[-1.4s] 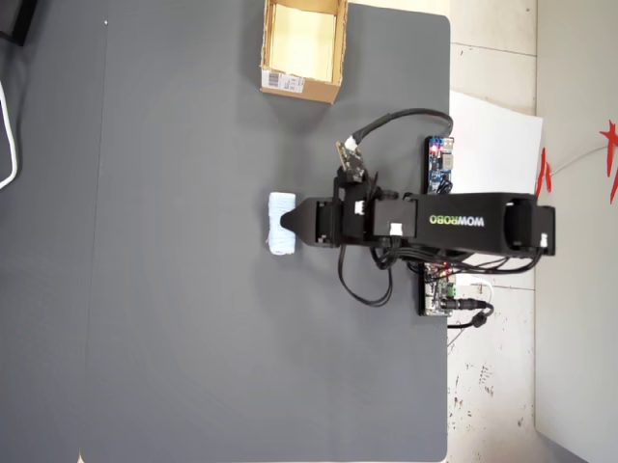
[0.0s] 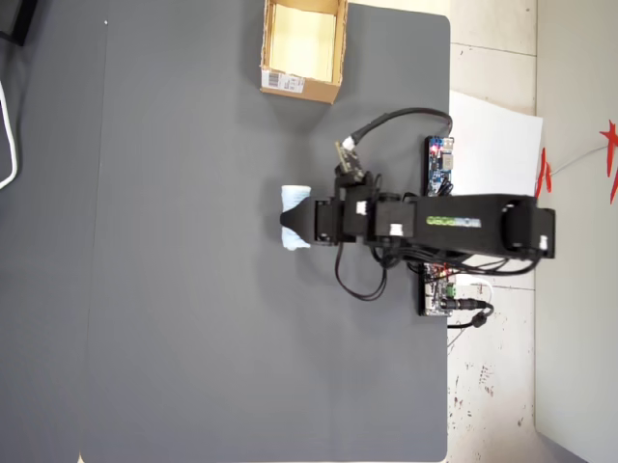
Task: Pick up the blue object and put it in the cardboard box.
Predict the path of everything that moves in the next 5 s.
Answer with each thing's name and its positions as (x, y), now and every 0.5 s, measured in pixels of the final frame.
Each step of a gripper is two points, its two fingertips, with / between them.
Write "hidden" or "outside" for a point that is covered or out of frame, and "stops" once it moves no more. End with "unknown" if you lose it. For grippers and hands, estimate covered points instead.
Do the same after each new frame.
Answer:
light blue thread spool: (295, 217) (294, 153) (293, 88) (292, 36) (291, 32) stops
black robot gripper: (281, 219)/(301, 221) (284, 144)/(297, 163) (287, 69)/(292, 104) (290, 9)/(290, 57) (295, 4)/(294, 52) (299, 0)/(298, 47) (274, 121)/(280, 139) (286, 202)/(293, 205) (298, 217)/(304, 219) stops

